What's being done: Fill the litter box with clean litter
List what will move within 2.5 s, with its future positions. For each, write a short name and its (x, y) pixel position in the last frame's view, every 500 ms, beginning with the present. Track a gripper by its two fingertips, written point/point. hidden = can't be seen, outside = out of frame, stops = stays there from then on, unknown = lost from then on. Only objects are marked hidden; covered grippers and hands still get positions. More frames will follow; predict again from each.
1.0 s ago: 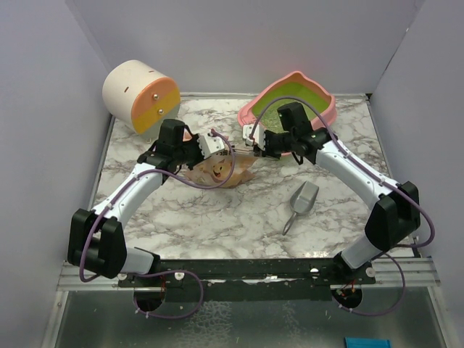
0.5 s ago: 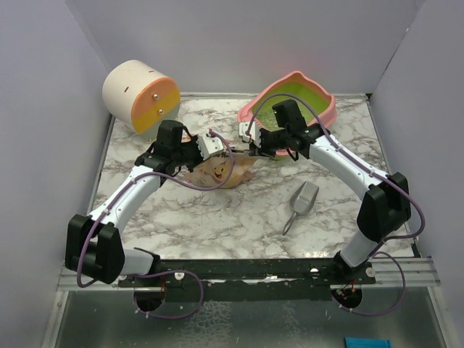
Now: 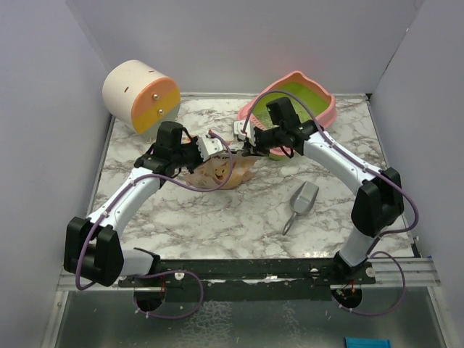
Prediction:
robot's left gripper: (211, 157)/(211, 157) (212, 158)/(212, 158) (207, 135)/(217, 146) (163, 105)/(178, 103) (157, 130)/(171, 126) (154, 133)/(169, 128)
robot's right gripper: (242, 154)/(242, 151) (237, 160)/(236, 157) (241, 150)/(246, 137) (320, 103)/(332, 105) (319, 125)/(331, 127) (321, 129)/(334, 131)

